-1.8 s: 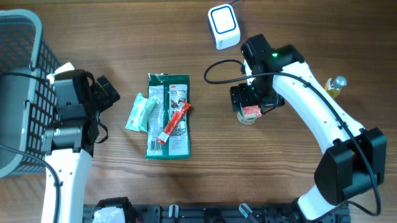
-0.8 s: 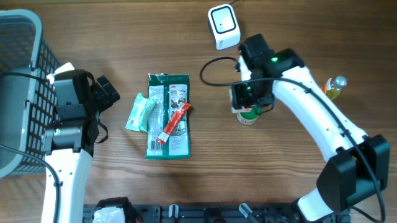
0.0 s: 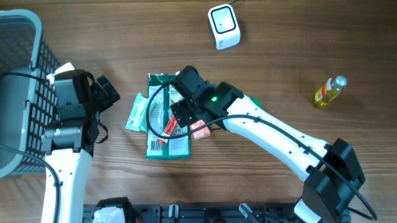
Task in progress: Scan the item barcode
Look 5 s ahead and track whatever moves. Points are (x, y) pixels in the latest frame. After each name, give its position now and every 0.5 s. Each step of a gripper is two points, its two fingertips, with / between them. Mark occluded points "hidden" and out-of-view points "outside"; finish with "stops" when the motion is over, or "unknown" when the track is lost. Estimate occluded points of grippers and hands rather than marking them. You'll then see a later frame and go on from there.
small pink tissue pack: (200, 128) (200, 128) (206, 118) (212, 108) (208, 103) (208, 100) (212, 102) (219, 100) (220, 99) (220, 98) (216, 99)
robot's right gripper: (179, 112)/(206, 98) (201, 118)/(209, 116) (202, 127)/(210, 125) (215, 118)/(215, 117) (210, 106)/(211, 105) (209, 101)/(209, 100) (213, 103)/(213, 103) (210, 111)/(216, 103) (214, 92)/(223, 87) (222, 93)/(230, 89) (216, 98)/(221, 96)

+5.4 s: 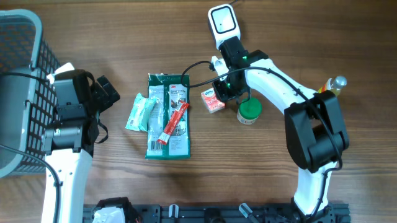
robot's right gripper: (217, 97)/(223, 95) (216, 98)/(221, 96) (212, 91)/(213, 91) (212, 102)/(212, 101) (202, 105)/(211, 95) (202, 109)/(219, 97) (205, 104)/(219, 95) (200, 107)/(217, 95) (228, 88)/(260, 89) (236, 104)/(261, 119) (240, 105)/(259, 114)

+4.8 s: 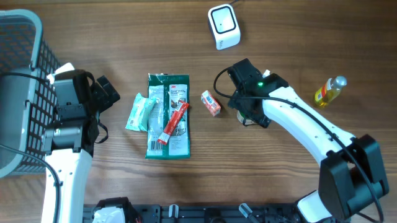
jar with green lid: (249, 111) (241, 114) (238, 115) (237, 115) (241, 111) (244, 109) (243, 85) hidden hidden hidden hidden
robot's right gripper: (239, 104)/(261, 117) (232, 114)/(250, 110) (220, 96)/(252, 94) (223, 117)/(251, 116) (229, 114)/(248, 112) (233, 111)/(256, 108) (237, 98)/(258, 94) (205, 19)/(227, 11) outside outside outside

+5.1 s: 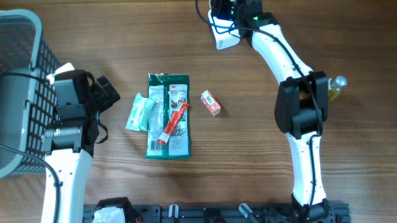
small pink tissue pack: (211, 103) (211, 103) (211, 103) (211, 103) hidden hidden (200, 112) (199, 113) (200, 113) (200, 113) hidden
robot's right gripper: (213, 1)/(229, 4) (269, 61)/(292, 63) (263, 106)/(292, 109) (216, 92)/(245, 88) (196, 114)/(221, 104) (187, 111)/(212, 104) (206, 102)/(216, 100) (205, 111)/(210, 109) (203, 107)/(209, 105) (203, 114)/(204, 113) (240, 51)/(241, 51)

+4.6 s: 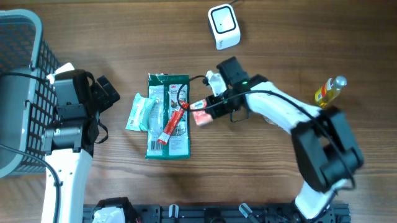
small pink tissue pack: (201, 113) hidden hidden hidden (243, 89) (244, 111) hidden (244, 111) (244, 111) hidden hidden
red stick sachet: (173, 123) (173, 123) (173, 123) (173, 123) (173, 123) (173, 123) (173, 123) (173, 122) (175, 119) (185, 107) (193, 95)
robot's right gripper: (207, 110)/(207, 110) (241, 34)/(242, 33) (231, 6)/(231, 6) (232, 20)/(232, 20) (247, 84)/(248, 84) (224, 99)/(244, 94) (154, 128)/(168, 130) (164, 135)/(171, 136) (174, 134)/(180, 132) (181, 117)/(181, 117) (198, 115)/(198, 115)

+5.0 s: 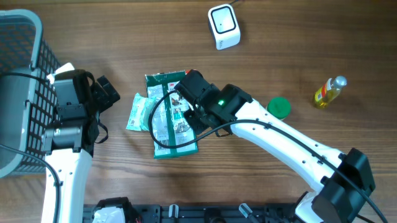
red stick sachet: (193, 95) hidden hidden (190, 129) (190, 129) (188, 128) (198, 98) (220, 44) (237, 9) (245, 11) (238, 31)
robot's right gripper: (198, 115)/(198, 115) (197, 114)/(197, 113) (192, 131)/(193, 130) (199, 141)/(200, 139) (198, 137)/(207, 125) (199, 142)/(206, 139) (199, 137)/(199, 137) (219, 104)/(220, 103) (252, 19)/(252, 19) (260, 16)/(260, 16) (253, 32)/(253, 32)

